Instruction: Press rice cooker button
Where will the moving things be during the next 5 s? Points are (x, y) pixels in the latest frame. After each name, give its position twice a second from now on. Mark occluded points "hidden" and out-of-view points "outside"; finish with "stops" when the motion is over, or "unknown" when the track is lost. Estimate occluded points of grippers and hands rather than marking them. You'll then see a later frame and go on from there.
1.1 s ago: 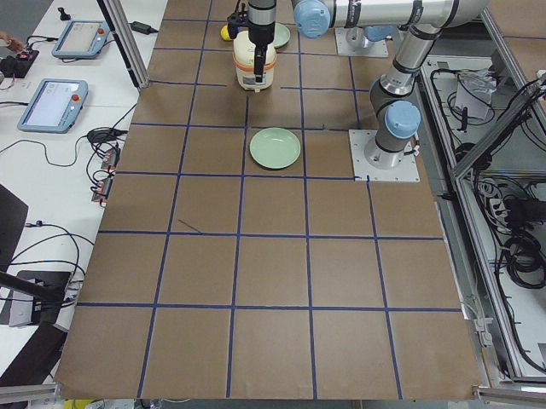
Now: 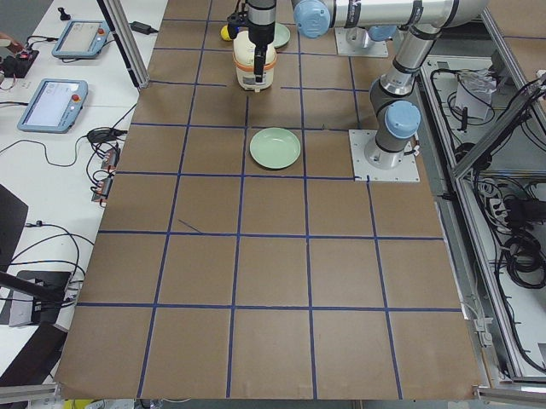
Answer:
white rice cooker lid: (254, 45) (254, 45) (254, 45) (254, 45) (254, 45) (254, 45) (255, 44) (255, 44) (256, 42) (262, 39) (267, 36)

